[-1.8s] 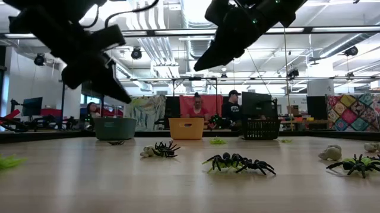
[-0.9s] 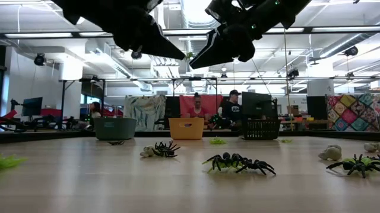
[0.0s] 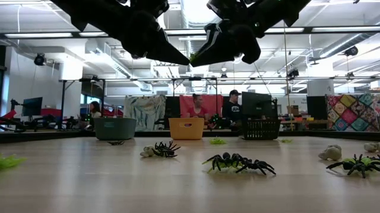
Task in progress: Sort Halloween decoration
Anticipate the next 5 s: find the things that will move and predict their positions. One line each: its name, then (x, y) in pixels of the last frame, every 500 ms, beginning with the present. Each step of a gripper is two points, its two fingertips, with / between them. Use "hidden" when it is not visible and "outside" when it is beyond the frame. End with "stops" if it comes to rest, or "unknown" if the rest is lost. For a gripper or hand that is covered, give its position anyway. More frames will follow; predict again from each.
green toy spider: (193, 59) (190, 58) (190, 60) (236, 102) hidden hidden hidden hidden hidden hidden hidden
robot's left gripper: (187, 63)/(187, 63) (186, 64)/(186, 64) (180, 69)/(181, 69) (169, 78)/(169, 79) (169, 78)/(169, 79) (167, 79)/(167, 81) (141, 105)/(139, 107) (117, 133)/(114, 136) (114, 140)/(112, 143) stops
robot's right gripper: (192, 65)/(190, 64) (192, 66)/(192, 65) (193, 68)/(193, 68) (237, 104)/(237, 104) (254, 116)/(254, 115) (249, 112)/(254, 112) (241, 89)/(245, 90) (233, 83)/(237, 84) stops

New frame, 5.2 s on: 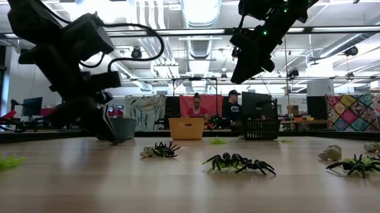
black toy spider: (116, 142) (118, 144) (120, 143) (122, 142) (123, 136) (149, 145) (149, 145) (149, 145) (153, 145) (159, 145) (160, 146)
robot's left gripper: (114, 140)/(114, 140) (117, 134)/(117, 135) (113, 142)/(109, 145) (110, 152)/(109, 153) (117, 137)/(117, 137) (132, 100)/(132, 100) (136, 110)/(135, 110) (151, 129)/(147, 132) (148, 151)/(146, 154) (148, 150)/(146, 152) (139, 140)/(137, 141)
robot's right gripper: (233, 82)/(236, 84) (234, 84)/(237, 86) (234, 84)/(237, 85) (234, 84)/(236, 85) (234, 83)/(236, 85) (204, 77)/(204, 78) (186, 92)/(188, 93) (188, 89)/(190, 90) (189, 90)/(190, 91) (189, 90)/(190, 91) (173, 98)/(172, 100)

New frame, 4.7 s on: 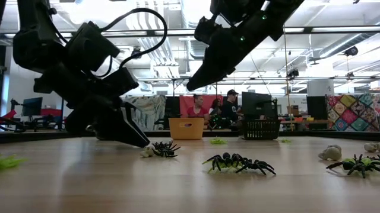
black toy spider: (160, 146) (160, 146) (160, 146) (159, 146) (158, 146) (157, 138) (152, 139) (151, 145) (152, 145) stops
robot's left gripper: (145, 147)/(143, 149) (134, 131)/(132, 132) (137, 86)/(135, 85) (139, 81)/(137, 80) (140, 83)/(138, 82) (140, 84)/(139, 83) (142, 79)/(140, 78) (139, 94)/(138, 93) (146, 131)/(144, 133) (147, 149)/(146, 151) (143, 154)/(142, 156)
robot's right gripper: (188, 88)/(188, 90) (166, 112)/(166, 113) (163, 138)/(163, 137) (156, 150)/(157, 149) (155, 153)/(155, 152) (155, 148)/(155, 147) (151, 107)/(152, 108) (162, 111)/(163, 111) (176, 125)/(178, 127) (167, 130)/(173, 136) (161, 127)/(170, 136)

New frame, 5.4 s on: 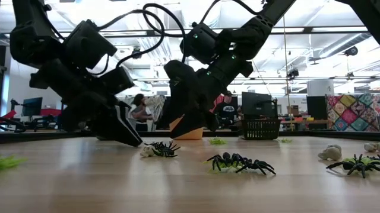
robot's left gripper: (139, 144)/(137, 145) (148, 141)/(148, 141) (146, 152)/(146, 152) (146, 152)/(146, 152) (148, 150)/(148, 150) (143, 146)/(143, 146) (136, 155)/(136, 155) (136, 156)/(136, 156) (138, 153)/(138, 153) stops
robot's right gripper: (161, 127)/(170, 136) (161, 127)/(170, 136) (157, 130)/(167, 139) (155, 135)/(163, 143) (159, 143)/(162, 146) (159, 136)/(159, 136) (153, 128)/(154, 129) (156, 130)/(157, 131) (154, 130)/(157, 134) (148, 142)/(153, 145) (150, 143)/(152, 144)

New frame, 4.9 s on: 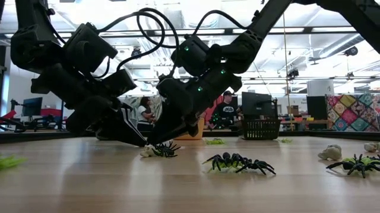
black toy spider: (149, 142) (148, 142) (137, 143) stops
robot's left gripper: (139, 152)/(139, 152) (140, 150)/(140, 150) (130, 143)/(128, 145) (124, 143)/(123, 144) (121, 144)/(121, 144) (125, 141)/(125, 141) (125, 153)/(125, 153) stops
robot's right gripper: (150, 142)/(152, 144) (151, 142)/(151, 143) (152, 130)/(152, 130) (150, 123)/(152, 126) (145, 117)/(155, 129) (143, 119)/(155, 132) (139, 127)/(152, 139) (137, 126)/(148, 136) (135, 141)/(141, 145) (134, 138)/(136, 140) (136, 140)/(136, 140)

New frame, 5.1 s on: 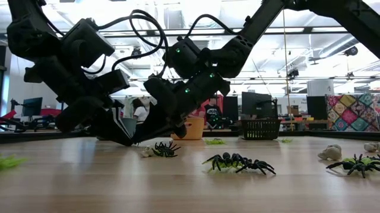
black toy spider: (136, 141) (150, 119) (177, 96) (192, 112) hidden hidden hidden hidden hidden hidden hidden
robot's left gripper: (126, 150)/(126, 151) (118, 134)/(115, 136) (126, 98)/(124, 97) (123, 87)/(121, 86) (89, 96)/(87, 93) (27, 111)/(29, 107) (1, 128)/outside outside outside outside (7, 141)/(7, 141)
robot's right gripper: (136, 140)/(136, 140) (146, 122)/(146, 123) (184, 86)/(184, 86) (192, 112)/(193, 112) (190, 109)/(194, 109) (191, 91)/(194, 92) (184, 86)/(187, 87) (182, 85)/(185, 86) stops

